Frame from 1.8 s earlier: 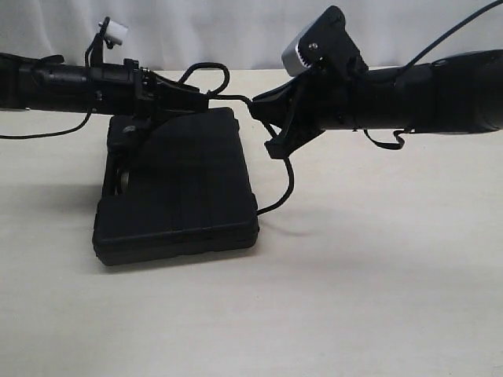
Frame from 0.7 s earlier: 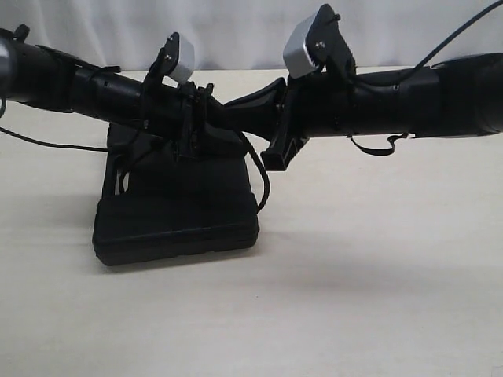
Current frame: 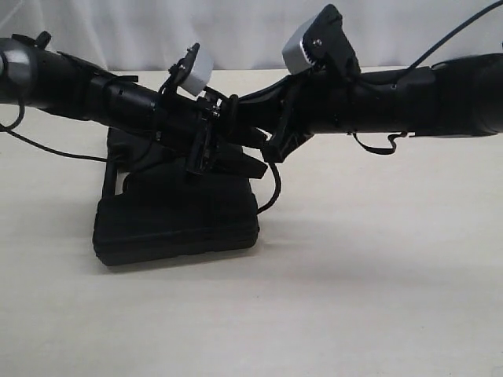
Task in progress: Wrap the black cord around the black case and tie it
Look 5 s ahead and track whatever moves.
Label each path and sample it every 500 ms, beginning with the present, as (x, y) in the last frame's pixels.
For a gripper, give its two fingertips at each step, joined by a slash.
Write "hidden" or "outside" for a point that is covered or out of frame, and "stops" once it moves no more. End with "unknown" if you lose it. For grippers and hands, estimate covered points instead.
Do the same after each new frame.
black cord: (217, 147) (219, 152) (225, 156) (229, 158) (229, 152) (229, 147) (226, 142) (225, 142) (231, 139) (242, 136) (228, 150)
robot's left gripper: (265, 144)/(264, 173) (253, 145)/(255, 174) (251, 152)/(251, 182) (248, 156)/(247, 187) (249, 157)/(248, 187) (245, 155)/(245, 186) (227, 161)/(228, 190) (221, 165)/(222, 185) (208, 153)/(214, 170) stops
robot's right gripper: (231, 113)/(233, 110) (230, 116)/(256, 89) (208, 63)/(242, 53) (227, 120)/(257, 101) (212, 133)/(233, 116) (234, 88)/(237, 85) (234, 50)/(238, 49) (238, 46)/(241, 45) (278, 38)/(281, 37) (331, 61)/(334, 60) (344, 82)/(382, 76)

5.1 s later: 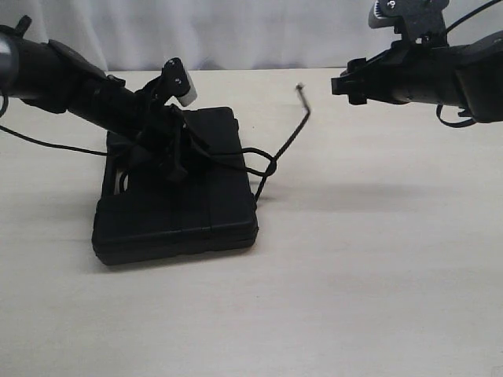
black cord: (225, 153) (218, 158) stops
robot's left gripper: (205, 154)/(211, 171) (206, 140)/(211, 173) (151, 52)/(176, 78) outside outside outside outside outside outside outside outside
robot's right gripper: (340, 82)/(385, 75) (345, 55)/(393, 50) outside outside outside outside outside outside outside stops

